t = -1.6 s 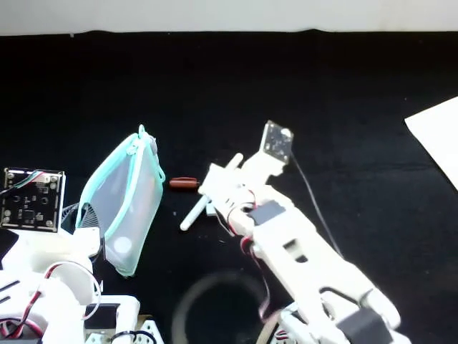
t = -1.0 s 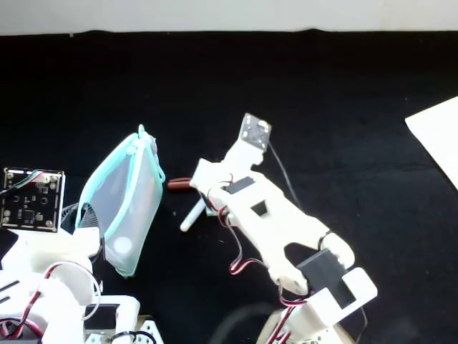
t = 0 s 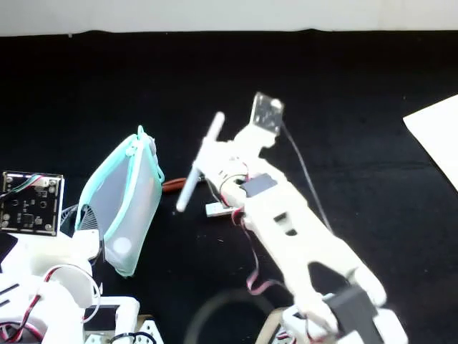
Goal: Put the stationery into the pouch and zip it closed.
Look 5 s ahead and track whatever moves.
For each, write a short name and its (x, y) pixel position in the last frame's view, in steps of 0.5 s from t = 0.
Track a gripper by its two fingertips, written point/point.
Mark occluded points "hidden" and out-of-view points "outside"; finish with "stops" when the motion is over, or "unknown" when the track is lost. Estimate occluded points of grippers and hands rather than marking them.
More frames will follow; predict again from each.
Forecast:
pale pink pen: (200, 162) (177, 143) (154, 125) (132, 116) (111, 120) (97, 131) (97, 166) (110, 206) hidden hidden hidden
left gripper: (79, 205)/(86, 204) (79, 209)/(85, 208) (78, 213)/(84, 212) stops
right gripper: (201, 147)/(211, 149) (171, 126)/(186, 125) (141, 106)/(162, 100) (113, 95)/(137, 87) (90, 100)/(114, 90) (74, 112)/(96, 102) (70, 123)/(100, 106) (103, 142)/(142, 117) (167, 180)/(188, 156) (230, 219)/(234, 195) (225, 225)/(224, 199)

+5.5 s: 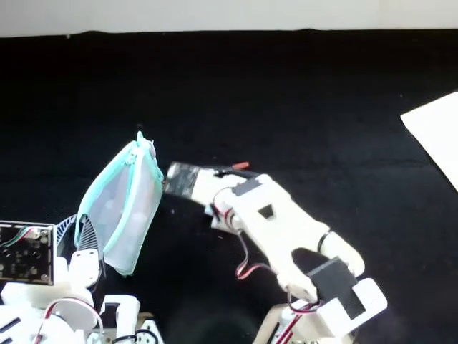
translucent teal zip pouch: (122, 205) (122, 205) (122, 205) (122, 205) (124, 205) (129, 206) (131, 206) (125, 205) stops
small white eraser: (220, 209) (207, 133) (159, 120) (118, 145) (113, 163) (124, 168) hidden hidden hidden hidden hidden
left gripper: (77, 214)/(84, 214) (77, 214)/(84, 214) (77, 214)/(84, 214) (77, 214)/(84, 214) (81, 211)/(88, 211) (87, 206)/(94, 206) (90, 204)/(97, 204) (80, 214)/(87, 214) (81, 214)/(87, 213) (79, 215)/(86, 214) (83, 206)/(90, 206)
right gripper: (222, 216)/(224, 201) (196, 139)/(214, 129) (142, 127)/(169, 115) (102, 154)/(128, 138) (98, 171)/(121, 155) (111, 175)/(132, 157) (107, 186)/(131, 156) (228, 96)/(257, 100) (233, 160)/(245, 144) (228, 183)/(229, 162) (223, 177)/(221, 169)

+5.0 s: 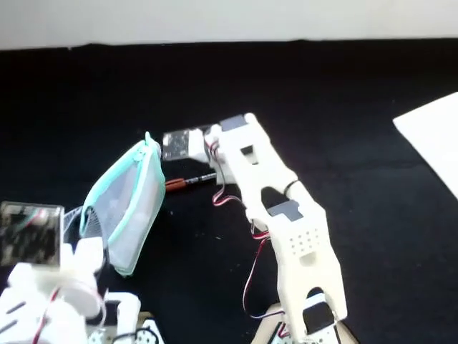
black marker with red caps: (206, 177) (208, 153) (233, 57) (172, 26) (102, 57) (111, 114) (139, 174) (106, 156) (92, 151) (104, 166) (116, 181)
right gripper: (223, 177)/(221, 169) (225, 164)/(228, 157) (231, 89)/(241, 85) (160, 70)/(177, 65) (98, 99)/(117, 92) (113, 156)/(131, 147) (147, 218)/(162, 206) (116, 192)/(130, 178) (97, 180)/(110, 167) (96, 171)/(109, 156) (95, 162)/(109, 145)

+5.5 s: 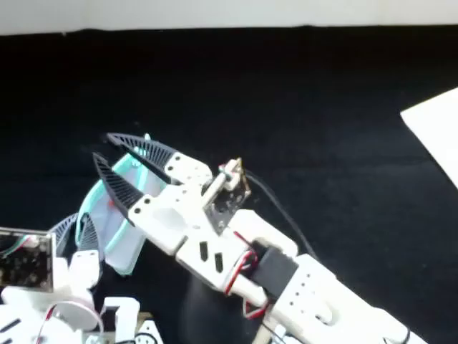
translucent teal zip pouch: (125, 204) (126, 204) (126, 204) (133, 206) (146, 211) (162, 216) (176, 222) (178, 222) (177, 222) (175, 220) (174, 220)
pale pink pen: hidden hidden hidden (140, 207) (148, 212) (159, 217) (168, 219) (170, 219) (170, 219) (167, 218) (166, 218)
black marker with red caps: (129, 196) (129, 213) (129, 213) (136, 215) (149, 221) (160, 227) (169, 231) stops
left gripper: (79, 213)/(86, 213) (80, 211)/(87, 210) (80, 211)/(87, 211) (90, 211)/(98, 212) (109, 213)/(116, 214) (128, 216)/(135, 219) (144, 220)/(151, 224) (146, 220)/(153, 224) (146, 220)/(152, 224) (141, 218)/(148, 222) (140, 217)/(146, 221)
right gripper: (94, 153)/(108, 135) (170, 85)/(187, 73) (207, 128)/(221, 123) (235, 127)/(268, 127) (255, 157)/(288, 156) (248, 189)/(271, 183) (226, 211)/(239, 198) (219, 219)/(229, 205) (215, 213)/(227, 197) (213, 207)/(225, 197) (210, 209)/(218, 201)

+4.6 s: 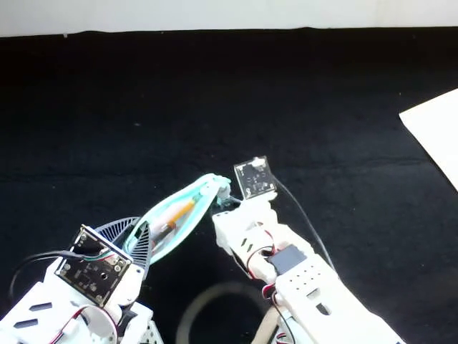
translucent teal zip pouch: (174, 220) (174, 220) (173, 220) (173, 220) (171, 219) (169, 216) (171, 219) (178, 224) (193, 222) (208, 219) (206, 216)
black marker with red caps: (167, 229) (167, 229) (167, 229) (167, 229) (166, 228) (164, 226) (166, 228) (175, 233) (190, 231) (205, 229) (201, 223)
left gripper: (140, 218)/(147, 221) (140, 217)/(146, 221) (140, 217)/(146, 221) (140, 217)/(146, 221) (138, 215)/(144, 219) (134, 212)/(140, 215) (131, 216)/(147, 223) (127, 225)/(159, 238) (124, 224)/(144, 231) (122, 222)/(128, 224) (155, 220)/(162, 223)
right gripper: (213, 206)/(224, 197) (209, 210)/(217, 202) (237, 171)/(245, 163) (265, 132)/(273, 124) (281, 109)/(290, 102) (282, 106)/(292, 100) (285, 100)/(296, 94) (286, 99)/(297, 92) (284, 90)/(295, 83) (282, 81)/(293, 75) (260, 69)/(270, 62)

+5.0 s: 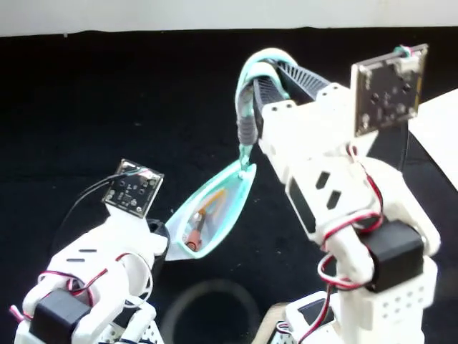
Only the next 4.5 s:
translucent teal zip pouch: (206, 216) (189, 196) (181, 190) (170, 191) (138, 187) (131, 189) (131, 193) (129, 197) (115, 204) (115, 201)
black marker with red caps: (201, 223) (199, 211) (192, 203) (188, 199) hidden hidden hidden hidden (122, 216) (125, 212)
left gripper: (155, 220)/(162, 223) (170, 228)/(177, 230) (173, 229)/(180, 231) (176, 230)/(182, 233) (177, 230)/(183, 233) (145, 236)/(151, 239) (104, 243)/(111, 246) (80, 229)/(86, 231) (59, 185)/(66, 187) (29, 173)/(35, 173)
right gripper: (260, 69)/(270, 62) (244, 56)/(255, 49) (206, 51)/(217, 43) (169, 47)/(180, 38) (110, 74)/(121, 63) (93, 94)/(103, 82) (87, 109)/(97, 98) (76, 127)/(86, 114) (86, 139)/(96, 125) (96, 150)/(106, 137)

